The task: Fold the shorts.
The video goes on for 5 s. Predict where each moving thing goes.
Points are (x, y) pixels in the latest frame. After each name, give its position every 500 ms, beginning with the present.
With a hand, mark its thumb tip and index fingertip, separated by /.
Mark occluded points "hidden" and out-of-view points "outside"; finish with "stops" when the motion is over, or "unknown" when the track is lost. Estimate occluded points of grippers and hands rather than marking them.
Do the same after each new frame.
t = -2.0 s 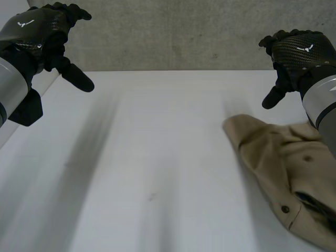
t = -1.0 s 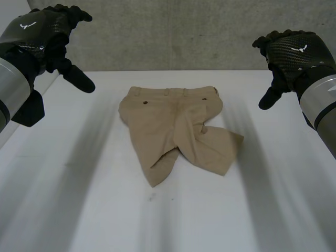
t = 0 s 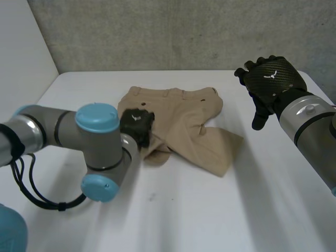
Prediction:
khaki shorts: (178, 126) (72, 100) (181, 137) (213, 129) (205, 152) (201, 171) (187, 127) (173, 88) (169, 134) (167, 171) (167, 171)
left robot hand: (146, 145)/(153, 119) outside (194, 58)/(203, 34) (189, 66)/(200, 52) (164, 132)/(173, 98) (152, 201)/(165, 155) (138, 101)/(143, 86) (132, 110)/(140, 93) (138, 181)/(147, 162) (138, 234)/(151, 209) (123, 221)/(141, 168)
right robot hand: (256, 127)/(235, 74) (256, 127)/(235, 74) (257, 123)/(238, 69) (271, 111)/(262, 54) (257, 134)/(238, 92) (246, 152)/(225, 129) (247, 101)/(235, 83) (240, 113)/(229, 94) (215, 135)/(199, 113) (194, 152)/(176, 129) (192, 152)/(178, 134)

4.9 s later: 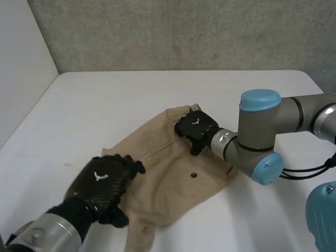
khaki shorts: (167, 171) (166, 171) (171, 168) (180, 168) (177, 142) (148, 107) (131, 114) (147, 111) (162, 103) (171, 73) (175, 83)
left robot hand: (125, 223)/(144, 171) (113, 212)/(131, 154) (106, 197)/(117, 139) (121, 191)/(126, 154) (122, 120)/(126, 100) (112, 40)/(117, 25) (111, 77)/(116, 59) (104, 88)/(110, 71) (98, 87)/(103, 71) (92, 34)/(99, 27) (95, 55)/(102, 46)
right robot hand: (194, 153)/(179, 134) (186, 146)/(172, 131) (219, 133)/(206, 114) (244, 144)/(233, 128) (261, 94)/(253, 82) (251, 51)/(243, 31) (236, 104)/(226, 72) (247, 82)/(238, 57) (258, 57)/(250, 41) (267, 21)/(259, 15) (263, 45)/(255, 39)

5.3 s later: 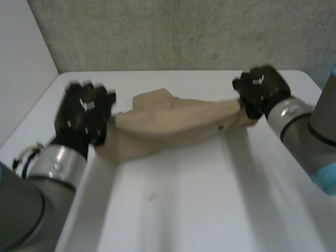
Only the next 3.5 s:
khaki shorts: (171, 124) (185, 181) (185, 169) (198, 149) (197, 148) (197, 148) (209, 149) (216, 149)
left robot hand: (104, 134)/(111, 115) (80, 227)/(94, 207) (118, 138)/(126, 120) (154, 105)/(161, 92) (156, 84)/(166, 52) (133, 132)/(146, 77) (129, 147)/(143, 91) (127, 156)/(141, 99)
right robot hand: (249, 112)/(240, 97) (278, 215)/(255, 196) (272, 173)/(258, 156) (259, 140)/(251, 127) (267, 99)/(259, 63) (276, 174)/(265, 134) (294, 163)/(287, 140) (304, 156)/(300, 143)

